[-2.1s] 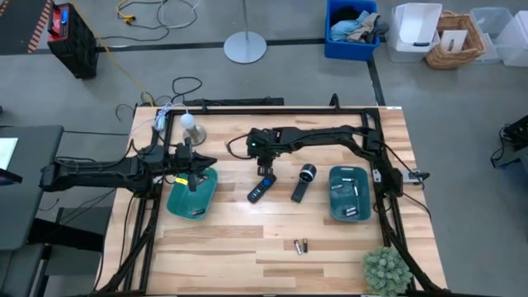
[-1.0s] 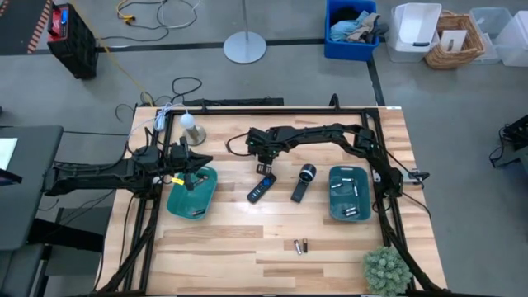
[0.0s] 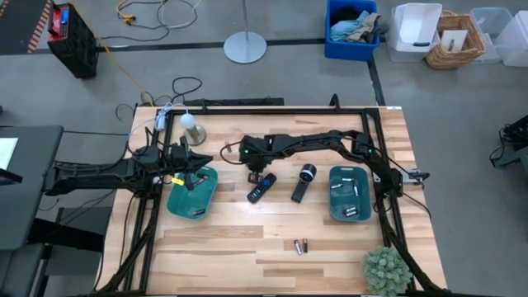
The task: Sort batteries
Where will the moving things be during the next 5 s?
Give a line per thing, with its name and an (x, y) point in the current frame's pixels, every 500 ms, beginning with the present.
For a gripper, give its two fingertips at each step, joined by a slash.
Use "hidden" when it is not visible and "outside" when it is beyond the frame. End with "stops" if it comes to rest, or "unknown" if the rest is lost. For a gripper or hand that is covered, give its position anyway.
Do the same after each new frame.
robot's left gripper: (213, 158)/(213, 158) (211, 153)/(211, 153) (204, 150)/(204, 150) (203, 151)/(203, 151) (204, 152)/(204, 153) (211, 160)/(211, 160) (241, 183)/(241, 186) (273, 219)/(271, 222) (290, 242)/(285, 247) (298, 245)/(292, 251) (300, 247)/(294, 252)
robot's right gripper: (250, 166)/(251, 164) (225, 180)/(225, 177) (206, 180)/(207, 177) (199, 181)/(200, 175) (205, 184)/(206, 174) (246, 168)/(249, 160) (281, 169)/(285, 159) (300, 179)/(305, 169) stops

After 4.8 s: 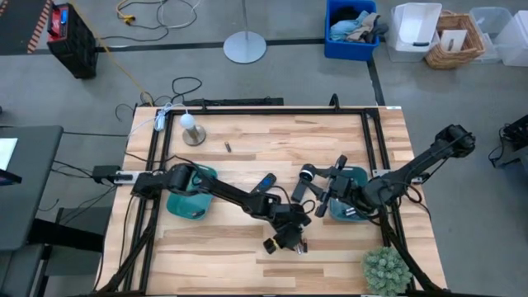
silver battery: (298, 247) (298, 247) (298, 247) (307, 235) (317, 223) hidden hidden hidden hidden hidden hidden
robot's left gripper: (302, 247)/(295, 252) (300, 246)/(293, 251) (296, 247)/(294, 249) (295, 244)/(293, 246) (311, 233)/(309, 235) (332, 207)/(331, 209) (337, 188)/(336, 191) (343, 183)/(343, 186) (343, 186)/(342, 192) (340, 180)/(339, 186) (323, 185)/(323, 185)
robot's right gripper: (301, 179)/(305, 168) (301, 180)/(305, 170) (301, 180)/(305, 169) (301, 180)/(305, 169) (301, 180)/(306, 169) (313, 187)/(317, 175) (315, 184)/(319, 172) (314, 179)/(319, 167) (315, 183)/(319, 171) (315, 183)/(319, 171) (317, 188)/(321, 175)

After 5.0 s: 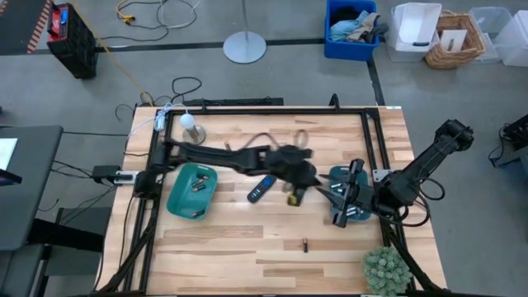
robot's left gripper: (323, 185)/(323, 185) (260, 173)/(260, 173) (237, 167)/(237, 167) (236, 167)/(236, 167) (237, 166)/(237, 166) (237, 166)/(237, 166) (237, 166)/(237, 166) (237, 167)/(237, 167) (235, 163)/(235, 163) (214, 144)/(214, 144) (210, 142)/(210, 142)
robot's right gripper: (317, 188)/(321, 175) (298, 190)/(302, 179) (280, 217)/(285, 206) (295, 242)/(303, 234) (301, 249)/(310, 242) (301, 248)/(310, 242) (303, 245)/(306, 243) (300, 242)/(302, 240) (274, 226)/(276, 223) (226, 185)/(227, 182) (196, 185)/(197, 182)

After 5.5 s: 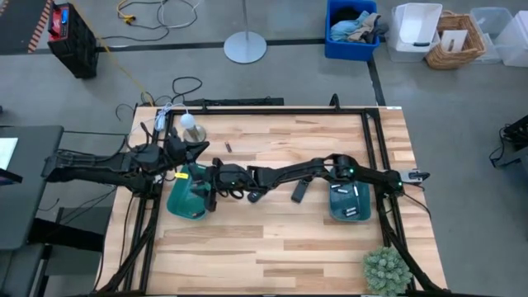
black and copper battery: (228, 147) (228, 147) (228, 147) hidden hidden hidden hidden hidden hidden (227, 157) (218, 171)
robot's left gripper: (209, 143)/(209, 143) (217, 140)/(219, 142) (231, 140)/(232, 145) (230, 146)/(227, 151) (227, 143)/(225, 150) (231, 144)/(228, 151) (230, 151)/(230, 154) (233, 152)/(233, 154) (248, 143)/(248, 145) (221, 160)/(221, 162) (210, 168)/(210, 170)
robot's right gripper: (190, 189)/(193, 178) (225, 178)/(228, 169) (267, 168)/(271, 159) (275, 172)/(278, 162) stops

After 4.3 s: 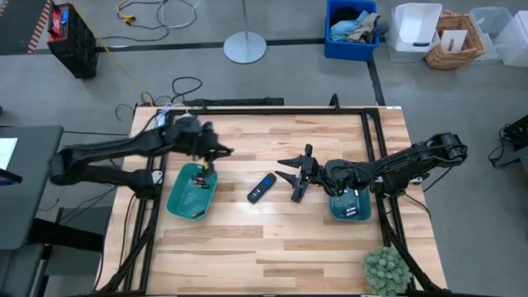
black and copper battery: (230, 152) (221, 166) (212, 180) (208, 188) stops
robot's left gripper: (232, 152)/(232, 154) (212, 166)/(212, 168) (207, 162)/(209, 168) (211, 167)/(212, 176) (211, 176)/(211, 176) (213, 181)/(213, 181) (208, 181)/(208, 181) stops
robot's right gripper: (275, 171)/(278, 161) (275, 172)/(278, 161) (275, 171)/(278, 161) (280, 175)/(283, 164) (307, 171)/(307, 171) (320, 174)/(320, 174) (326, 175)/(326, 175) (332, 173)/(332, 173) stops

